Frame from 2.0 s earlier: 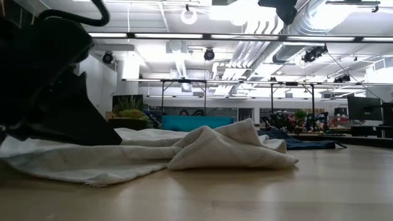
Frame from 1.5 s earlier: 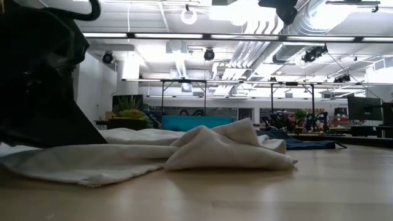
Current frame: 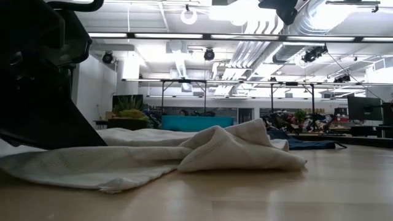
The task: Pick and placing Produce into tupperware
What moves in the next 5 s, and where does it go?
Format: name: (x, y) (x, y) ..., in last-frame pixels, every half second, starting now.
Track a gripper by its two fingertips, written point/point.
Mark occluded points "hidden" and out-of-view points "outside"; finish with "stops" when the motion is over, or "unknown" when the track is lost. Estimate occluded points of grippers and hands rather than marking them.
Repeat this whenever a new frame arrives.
robot's left gripper: (121, 159)/(123, 159) (138, 137)/(140, 136) (167, 71)/(169, 68) (178, 16)/(180, 14) (174, 3)/(175, 2) (173, 11)/(174, 10) (172, 26)/(172, 25) (187, 54)/(187, 53) (193, 96)/(193, 95) (196, 102)/(196, 101) (198, 100)/(200, 98)
robot's right gripper: outside/(259, 5) outside/(259, 6) outside/(258, 4) outside/(259, 1) outside outside outside outside outside (244, 1)/(245, 10) (242, 3)/(244, 11)

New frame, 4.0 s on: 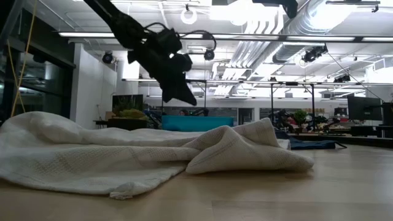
robot's left gripper: (193, 96)/(193, 95) (196, 102)/(196, 101) (198, 100)/(200, 98) (205, 83)/(205, 80) (196, 33)/(196, 33) outside outside outside outside outside outside
robot's right gripper: outside (244, 1)/(245, 10) (242, 3)/(244, 11) outside/(245, 7) outside outside outside outside outside outside outside

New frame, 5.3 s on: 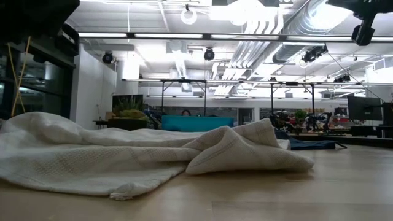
robot's left gripper: (80, 4)/(80, 4) (81, 8)/(81, 8) (66, 28)/(66, 28) stops
robot's right gripper: (326, 3)/(326, 3) (324, 9)/(324, 9) (324, 12)/(324, 12) outside outside outside outside outside outside (317, 18)/(317, 18) (315, 41)/(315, 41)

